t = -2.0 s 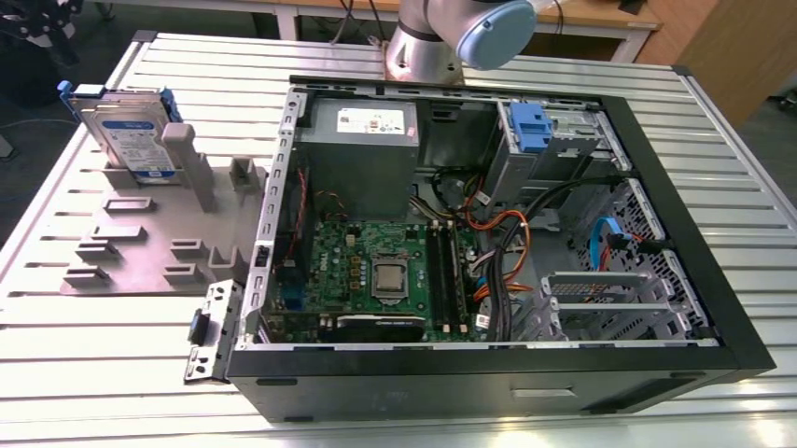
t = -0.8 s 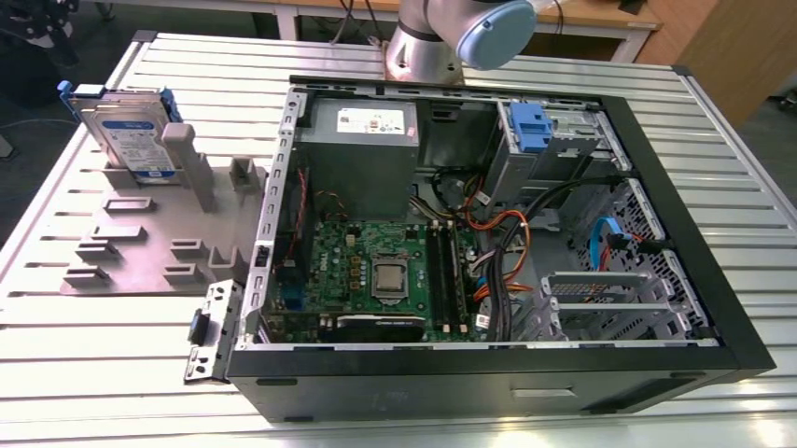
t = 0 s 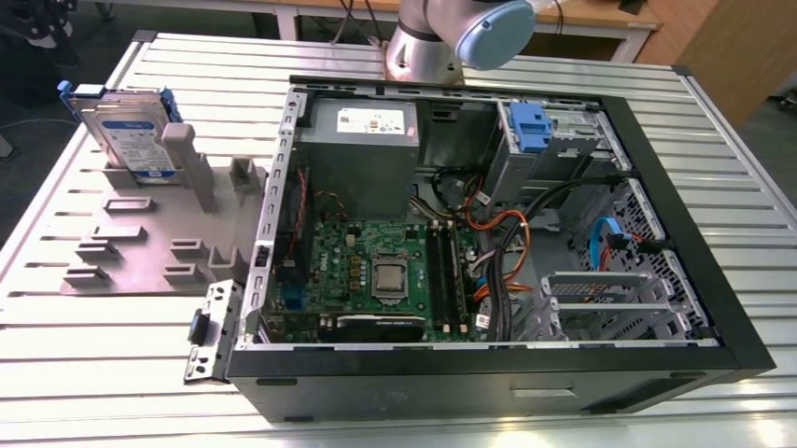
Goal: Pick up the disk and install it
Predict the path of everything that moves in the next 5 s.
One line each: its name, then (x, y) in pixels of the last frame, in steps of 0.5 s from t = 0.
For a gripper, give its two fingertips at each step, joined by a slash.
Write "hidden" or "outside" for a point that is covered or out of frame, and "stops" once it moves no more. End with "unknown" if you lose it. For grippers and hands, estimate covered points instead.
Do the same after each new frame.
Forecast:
gripper: (73, 63)/(73, 64) (77, 64)/(75, 67) (83, 61)/(70, 73) (87, 60)/(66, 81) (89, 64)/(68, 88) (88, 65)/(68, 88) (88, 65)/(68, 88) (89, 66)/(69, 89) (92, 71)/(73, 95) stops

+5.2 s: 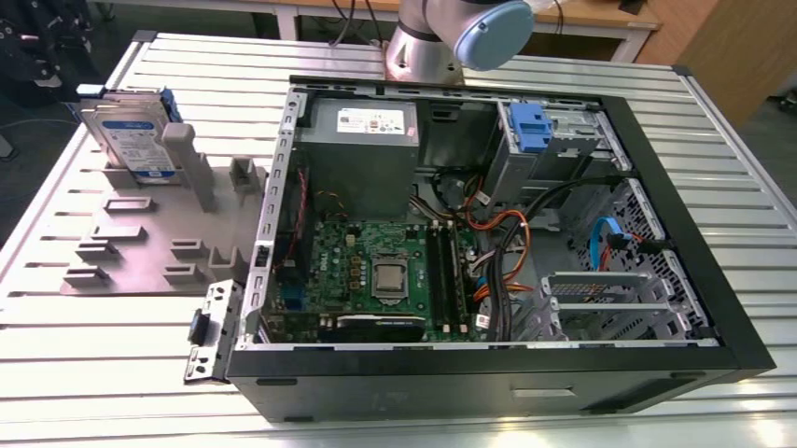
gripper: (94, 77)/(75, 100) (94, 79)/(75, 102) (98, 82)/(80, 105) (100, 87)/(82, 110) (103, 93)/(86, 116) stops

